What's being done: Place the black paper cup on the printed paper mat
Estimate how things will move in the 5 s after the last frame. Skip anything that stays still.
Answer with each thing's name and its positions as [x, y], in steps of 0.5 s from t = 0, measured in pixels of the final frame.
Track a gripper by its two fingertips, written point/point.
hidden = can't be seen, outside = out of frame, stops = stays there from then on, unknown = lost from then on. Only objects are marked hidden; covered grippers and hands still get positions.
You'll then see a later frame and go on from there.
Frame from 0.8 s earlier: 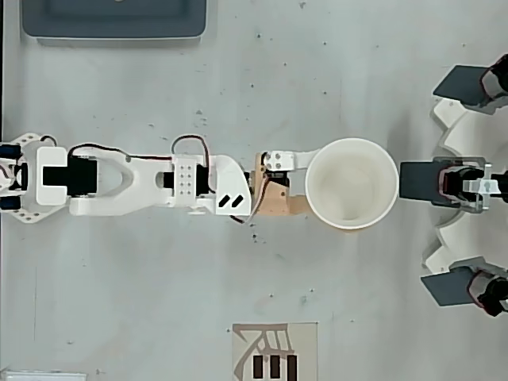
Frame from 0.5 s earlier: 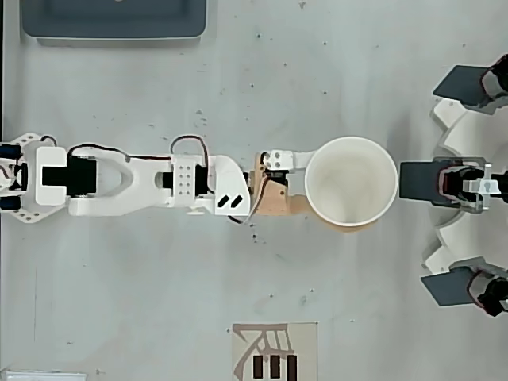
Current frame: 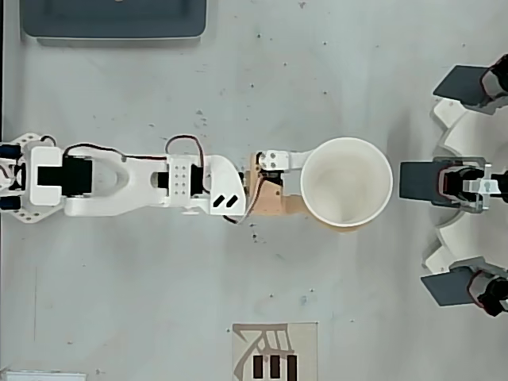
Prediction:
black paper cup with white interior: [346, 183] [312, 183] [273, 189] [234, 208] [217, 229] [215, 273] [223, 338] [246, 368] [265, 376] [276, 378] [277, 376]
gripper: [346, 190]/[347, 185] [323, 190]/[324, 184] [278, 192]/[278, 186] [237, 210]/[238, 205] [225, 229]/[226, 224] [223, 272]/[225, 267] [230, 330]/[233, 326] [250, 377]/[253, 373] outside outside outside

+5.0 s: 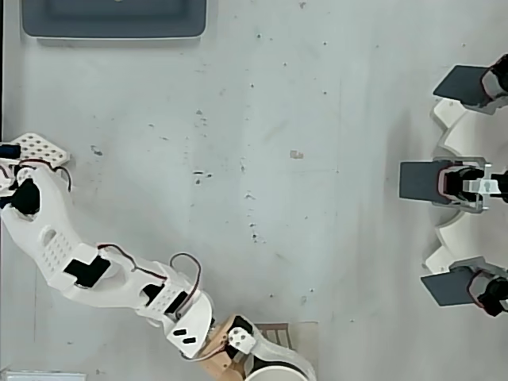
gripper: outside outside outside/[292, 378] outside/[277, 360] outside/[259, 343] [220, 342]/[243, 309] [244, 264]/[251, 241] [262, 202]/[264, 180] [306, 187]/[306, 168] [337, 187]/[338, 169] [351, 187]/[351, 177]

